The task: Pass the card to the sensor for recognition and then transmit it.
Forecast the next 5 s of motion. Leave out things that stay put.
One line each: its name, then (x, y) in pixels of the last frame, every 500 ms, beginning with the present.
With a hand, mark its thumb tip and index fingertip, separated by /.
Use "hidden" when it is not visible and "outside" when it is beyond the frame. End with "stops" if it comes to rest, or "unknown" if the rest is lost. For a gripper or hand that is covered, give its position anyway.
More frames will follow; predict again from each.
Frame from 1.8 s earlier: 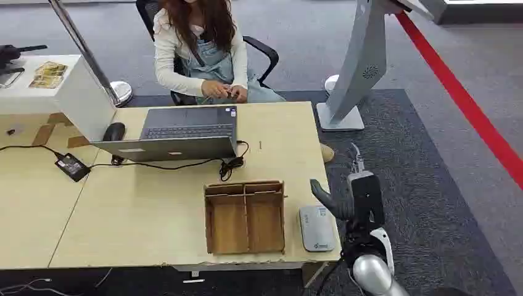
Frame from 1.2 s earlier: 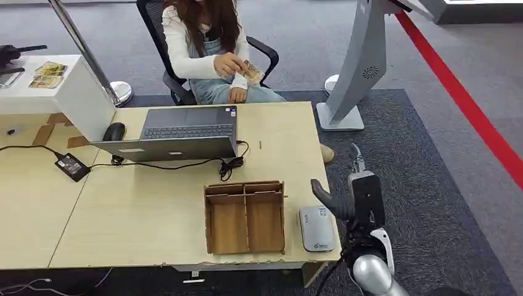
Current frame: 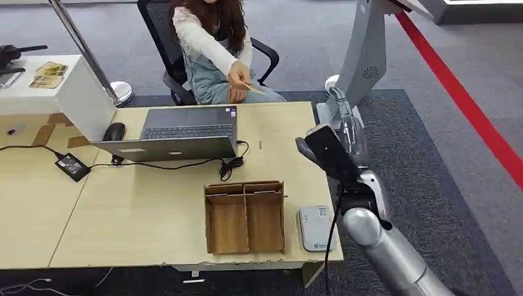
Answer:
yellow printed card: (254, 88) (253, 99) hidden (261, 114) (268, 110) (285, 110) (332, 129) (360, 141) hidden hidden hidden
robot hand: (298, 141)/(331, 89) (272, 115)/(289, 72) (253, 112)/(265, 78) (253, 115)/(254, 100) (261, 112)/(261, 102) (278, 112)/(279, 104) (326, 131)/(324, 123) (348, 154)/(347, 147) (327, 180)/(330, 173) (310, 196)/(313, 189) (301, 203)/(303, 195)
human hand on the left: (248, 82)/(248, 89) (249, 92)/(248, 99) (247, 99)/(243, 107) (253, 103)/(248, 111) (259, 104)/(254, 112) (260, 103)/(256, 110) (243, 95)/(242, 102) (233, 91)/(232, 99) stops

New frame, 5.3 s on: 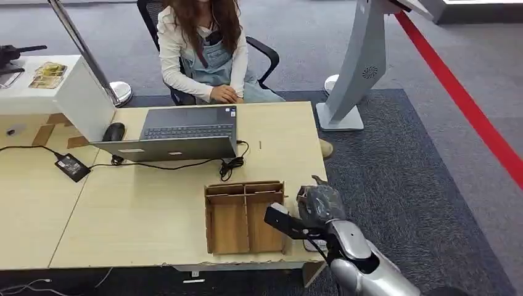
yellow printed card: (304, 195) (282, 132) (260, 70) (250, 56) hidden hidden hidden hidden hidden hidden hidden
robot hand: (300, 199)/(302, 191) (278, 137)/(280, 126) (256, 75)/(257, 61) (246, 62)/(246, 47) (260, 95)/(262, 71) (284, 136)/(289, 99) (295, 169)/(300, 121) (282, 186)/(284, 134) (267, 195)/(264, 150) (257, 198)/(251, 164) (257, 197)/(254, 164)
human hand on the left: (235, 92)/(235, 101) (239, 69)/(239, 76) (243, 45)/(243, 52) (244, 50)/(243, 57) (238, 70)/(236, 77) (228, 88)/(225, 94) (224, 99)/(221, 105) stops

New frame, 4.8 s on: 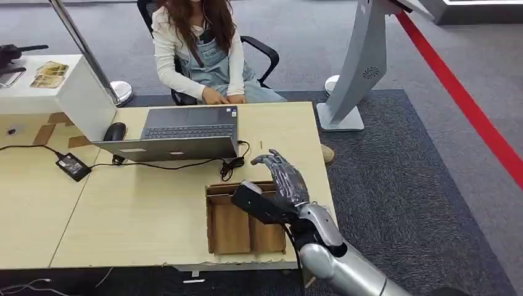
robot hand: (256, 197)/(252, 163) (260, 197)/(258, 166) (263, 201)/(265, 164) (257, 204)/(253, 166) (251, 209)/(244, 175) (252, 206)/(248, 177) (253, 204)/(252, 179) (254, 203)/(255, 180) (257, 202)/(258, 181) (261, 201)/(261, 181) (264, 200)/(263, 181)

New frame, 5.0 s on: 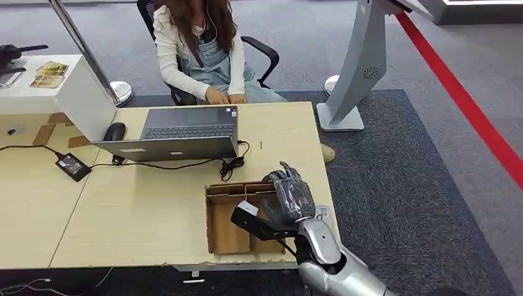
yellow printed card: (266, 193) (266, 193) (266, 193) (266, 193) (266, 193) (267, 194) (268, 195) (268, 194) (282, 148) (290, 78) (281, 56)
robot hand: (264, 200)/(263, 181) (264, 202)/(263, 182) (263, 203)/(262, 183) (262, 203)/(261, 182) (261, 202)/(261, 182) (263, 201)/(262, 186) (264, 199)/(263, 190) (263, 198)/(263, 190) (276, 150)/(276, 143) (284, 80)/(285, 70) (277, 58)/(278, 46)
human hand on the left: (227, 98)/(224, 105) (227, 98)/(224, 105) (227, 98)/(224, 105) (227, 98)/(224, 105) (227, 98)/(224, 105) (227, 98)/(224, 105) (227, 98)/(224, 105) (229, 87)/(229, 94) (244, 81)/(243, 95) (264, 56)/(261, 71) (270, 46)/(269, 57)

